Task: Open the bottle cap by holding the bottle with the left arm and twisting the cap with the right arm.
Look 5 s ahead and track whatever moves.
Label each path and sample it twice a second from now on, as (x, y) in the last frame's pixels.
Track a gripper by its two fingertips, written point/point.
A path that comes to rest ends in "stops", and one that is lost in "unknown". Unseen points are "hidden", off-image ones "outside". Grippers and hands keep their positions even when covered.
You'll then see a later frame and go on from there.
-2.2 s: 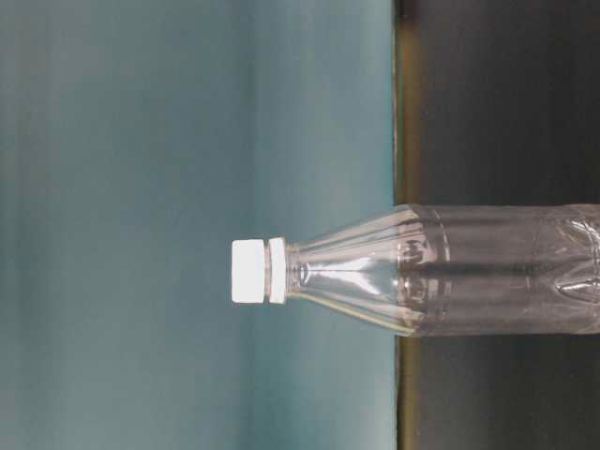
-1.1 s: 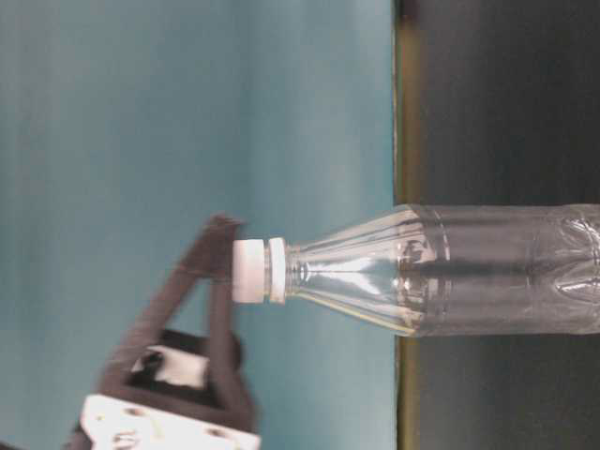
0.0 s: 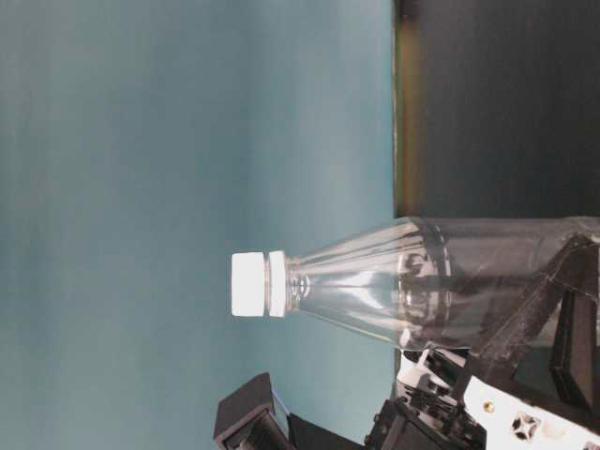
left gripper: outside outside outside (89, 132)/(122, 180) (155, 253)/(161, 309) (193, 281)/(176, 299) (177, 327)/(204, 255) (228, 334)/(243, 255) (252, 314)/(257, 260) (263, 293)/(261, 278) (265, 276)/(261, 299)
right gripper: (585, 238)/(525, 258) (585, 237)/(520, 257) (585, 237)/(514, 256) (585, 235)/(510, 255) (584, 234)/(508, 255) (584, 233)/(508, 255) (584, 235)/(508, 257) (583, 239)/(508, 260) (582, 239)/(508, 261) (583, 240)/(509, 258) (587, 242)/(512, 254)

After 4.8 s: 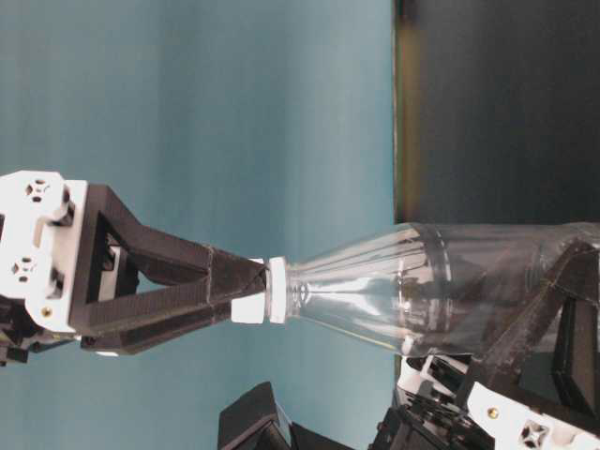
left gripper: (265, 278)/(261, 298) (265, 275)/(261, 300) (219, 299)/(229, 277) (174, 323)/(198, 254) (177, 337)/(204, 242) (239, 330)/(251, 250) (255, 314)/(261, 256) (257, 296)/(259, 268) (258, 279)/(256, 287) (258, 272)/(254, 294) (210, 256)/(202, 255)

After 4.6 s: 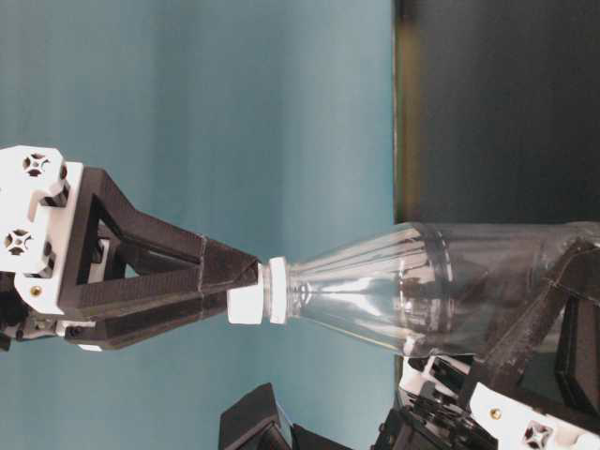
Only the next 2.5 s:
left gripper: (258, 270)/(253, 295) (196, 252)/(187, 244) (145, 234)/(135, 217) (137, 205)/(126, 200) (163, 172)/(149, 164) (184, 165)/(169, 158)

